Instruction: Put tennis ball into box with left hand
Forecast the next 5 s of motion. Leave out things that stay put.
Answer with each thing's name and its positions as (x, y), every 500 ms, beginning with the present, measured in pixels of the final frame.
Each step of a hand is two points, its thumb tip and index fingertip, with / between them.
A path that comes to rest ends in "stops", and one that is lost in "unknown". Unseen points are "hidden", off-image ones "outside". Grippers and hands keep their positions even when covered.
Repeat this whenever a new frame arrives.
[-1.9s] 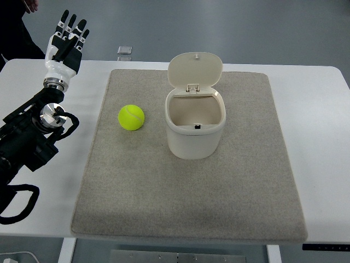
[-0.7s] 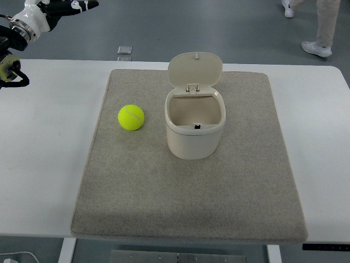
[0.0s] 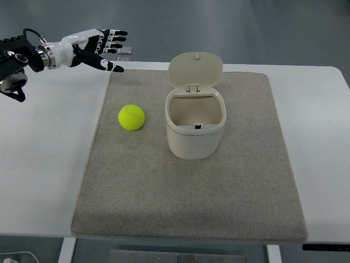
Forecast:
left robot hand: (123, 70)/(127, 33) (131, 95)/(144, 60) (130, 109)/(147, 77) (127, 117)/(146, 85) (124, 125)/(144, 95) (122, 131)/(143, 102) (124, 131)/(144, 103) (130, 132)/(149, 104) (132, 133)/(152, 106) (131, 133)/(151, 106) (131, 132)/(148, 110)

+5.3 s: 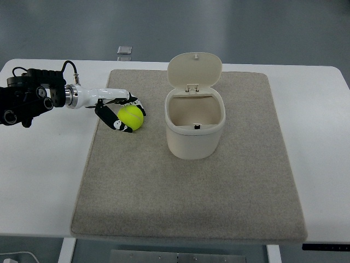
yellow tennis ball: (130, 118) (136, 74) (138, 13) hidden (248, 14) (236, 66) (204, 89) (191, 93) (180, 95) stops
left robot hand: (132, 131)/(145, 115) (142, 85)/(150, 67) (148, 19)/(148, 0) outside (253, 23)/(271, 11) (239, 83)/(263, 56) (207, 105)/(228, 82) (195, 108)/(214, 87) (184, 110)/(201, 89) stops

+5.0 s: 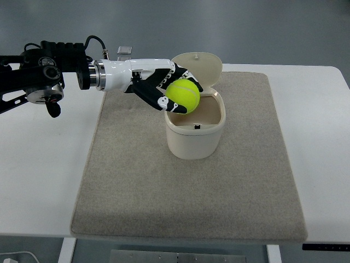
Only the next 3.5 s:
yellow tennis ball: (183, 96) (186, 105) (190, 113) (193, 119) stops
left robot hand: (186, 111)/(202, 90) (186, 111)/(205, 83) (186, 112)/(207, 76) (181, 99)/(199, 62) (156, 36)/(156, 22) (123, 0)/(111, 0) (105, 13)/(93, 6) (100, 21)/(88, 9)

